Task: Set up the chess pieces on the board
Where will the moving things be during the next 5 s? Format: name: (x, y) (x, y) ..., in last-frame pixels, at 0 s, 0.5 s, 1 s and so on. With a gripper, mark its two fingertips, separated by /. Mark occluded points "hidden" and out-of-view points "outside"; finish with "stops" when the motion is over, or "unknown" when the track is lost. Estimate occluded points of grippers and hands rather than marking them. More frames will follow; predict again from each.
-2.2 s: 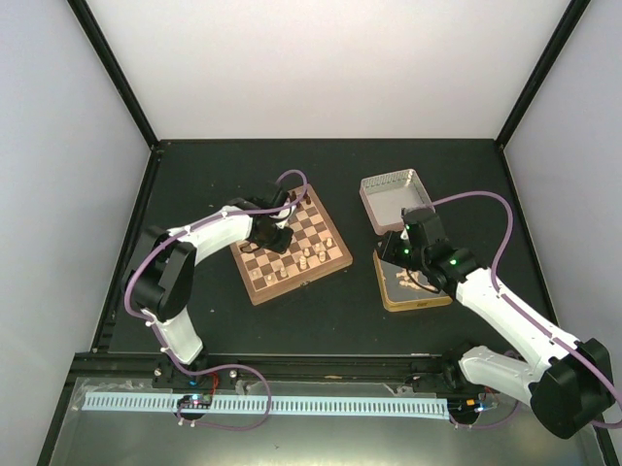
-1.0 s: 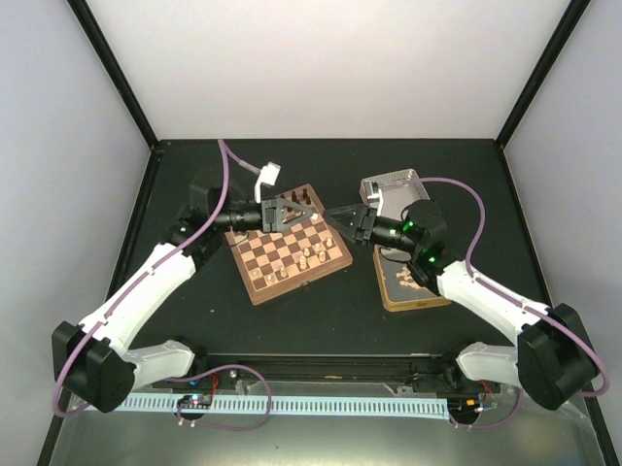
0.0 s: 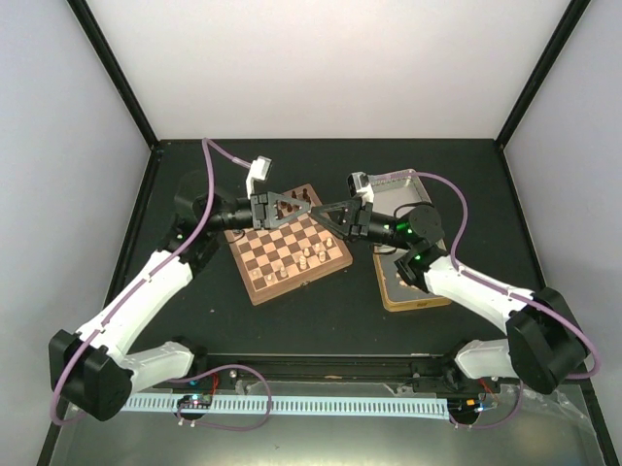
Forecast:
light wooden pawn: (311, 210) (305, 212) hidden hidden hidden hidden hidden hidden (318, 247) stops
robot's left gripper: (308, 207)/(308, 207) (264, 199)/(282, 204) (214, 213)/(251, 219) (220, 225)/(256, 234) (221, 227)/(256, 236) (221, 227)/(257, 236) (221, 226)/(257, 235) (224, 221)/(259, 230) (230, 220)/(263, 231) stops
robot's right gripper: (312, 211)/(311, 212) (310, 214)/(312, 214) (331, 243)/(336, 242) (335, 252)/(339, 251) (333, 253)/(337, 252) (331, 252)/(339, 249) (337, 238)/(348, 235) (403, 253)/(416, 256) (408, 273)/(416, 277) (398, 262)/(409, 265) (401, 255)/(407, 257)

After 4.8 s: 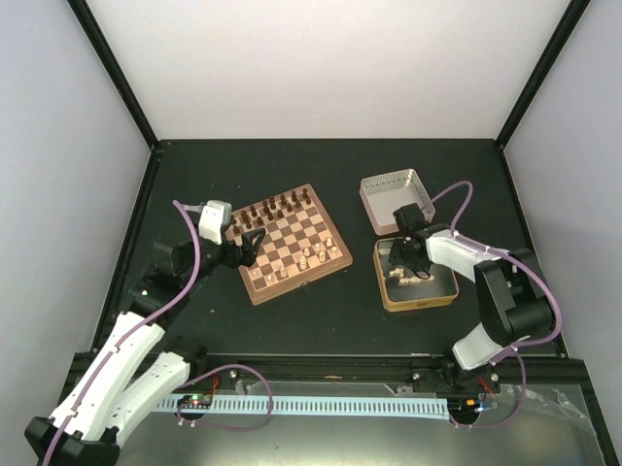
light wooden pawn: hidden hidden hidden hidden (399, 259) hidden hidden (328, 215) (301, 221) (294, 228) hidden
robot's left gripper: (230, 220)/(264, 231) (236, 220)/(268, 231) (238, 220)/(269, 231) (239, 220)/(269, 231) (239, 219)/(270, 231) (240, 220)/(271, 231) (253, 224)/(279, 235) (278, 231)/(292, 233) (285, 232)/(291, 226) (288, 230)/(292, 224) (293, 233)/(295, 228)
robot's right gripper: (400, 260)/(407, 262) (399, 249)/(411, 252) (406, 249)/(413, 251) (402, 249)/(411, 251) (402, 251)/(413, 254) (407, 255)/(411, 256) (401, 237)/(405, 238) (340, 220)/(342, 219) (299, 224)/(301, 221) (295, 231)/(296, 227) (294, 236)/(295, 232)

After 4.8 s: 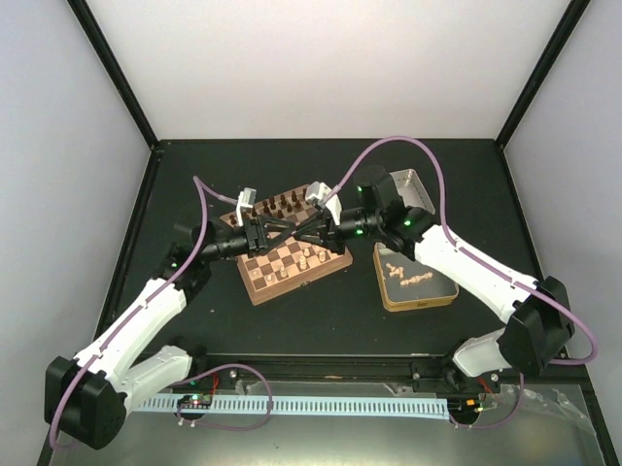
robot's left gripper: (291, 232)/(294, 226) (294, 233)/(295, 230) (295, 237)/(297, 234) (294, 237)/(296, 235) (276, 242)/(279, 241) (263, 251)/(267, 251) (264, 260)/(267, 260) (265, 262)/(269, 262) (264, 263)/(268, 263) (262, 265)/(269, 265) (260, 252)/(272, 251)
robot's right gripper: (295, 236)/(296, 232) (294, 237)/(295, 232) (295, 241)/(296, 237) (291, 244)/(296, 229) (308, 229)/(324, 215) (323, 218)/(343, 213) (322, 221)/(342, 218) (322, 224)/(343, 220) (322, 223)/(343, 219) (322, 223)/(343, 220) (336, 220)/(358, 219)

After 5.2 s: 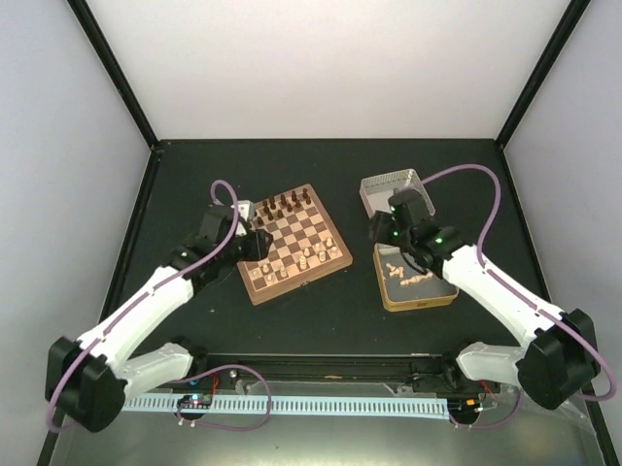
light wooden pawn: (394, 273) hidden hidden hidden hidden hidden (312, 242) (308, 248) (307, 253) (307, 251) (303, 215)
robot's left gripper: (254, 239)/(272, 239) (247, 220)/(267, 222) (248, 222)/(268, 225) (248, 222)/(268, 225) (251, 222)/(272, 227) (277, 230)/(295, 235) (299, 239)/(308, 239) (304, 242)/(309, 241) (309, 247)/(311, 247) (308, 243)/(309, 243) (298, 209)/(299, 209)
robot's right gripper: (370, 221)/(393, 226) (395, 266)/(408, 269) (396, 271)/(402, 272) (397, 268)/(404, 269) (402, 254)/(405, 254) (384, 236)/(387, 236) (328, 246)/(329, 245) (309, 255)/(310, 253) (309, 258)/(310, 256) (307, 257)/(311, 249) (305, 214)/(305, 214)

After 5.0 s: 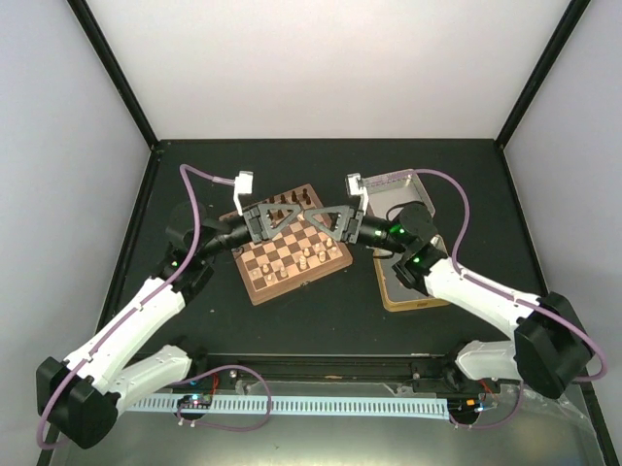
light wooden pawn: (302, 213) hidden hidden (291, 206) hidden hidden hidden hidden hidden (276, 264) (276, 264)
robot's left gripper: (298, 208)/(299, 208) (295, 199)/(295, 199) (292, 197)/(293, 197) (241, 207)/(262, 205) (188, 221)/(222, 218) (170, 232)/(205, 225) (169, 232)/(204, 225) (169, 233)/(205, 225) (170, 233)/(206, 225) (186, 229)/(221, 226) (207, 223)/(240, 225)
robot's right gripper: (305, 213)/(305, 213) (299, 207)/(296, 209) (296, 205)/(295, 205) (295, 209)/(297, 209) (291, 239)/(294, 238) (278, 251)/(281, 249) (278, 260)/(281, 258) (277, 264)/(281, 261) (275, 264)/(281, 260) (285, 232)/(298, 227) (391, 237)/(404, 240)

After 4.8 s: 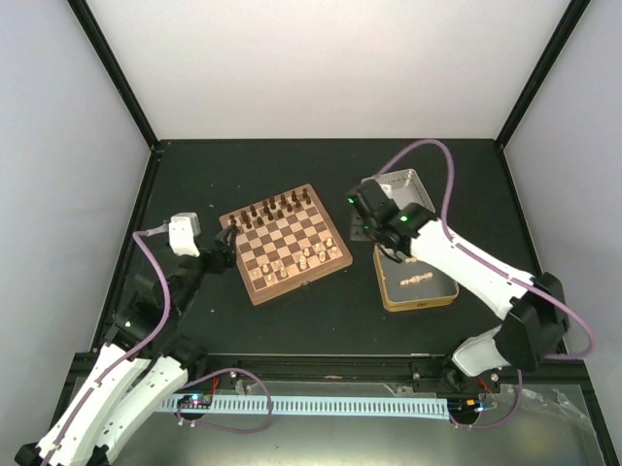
light wooden pawn: (410, 260) (410, 260) (410, 262) hidden hidden hidden (337, 228) (313, 234) (311, 238) (300, 237) hidden
robot's left gripper: (201, 225)/(234, 226) (216, 223)/(247, 224) (220, 223)/(251, 224) (223, 222)/(253, 223) (228, 222)/(257, 224) (266, 226)/(288, 233) (295, 227)/(306, 228) (307, 234)/(311, 232) (309, 236)/(311, 236) (304, 235)/(306, 235) (282, 246)/(285, 247)
robot's right gripper: (358, 223)/(373, 224) (417, 252)/(429, 257) (411, 251)/(423, 256) (408, 254)/(420, 258) (409, 254)/(415, 257) (391, 237)/(396, 238) (331, 234)/(334, 231) (312, 242)/(313, 238) (311, 243)/(312, 239) (310, 244)/(318, 231) (328, 241)/(346, 233)

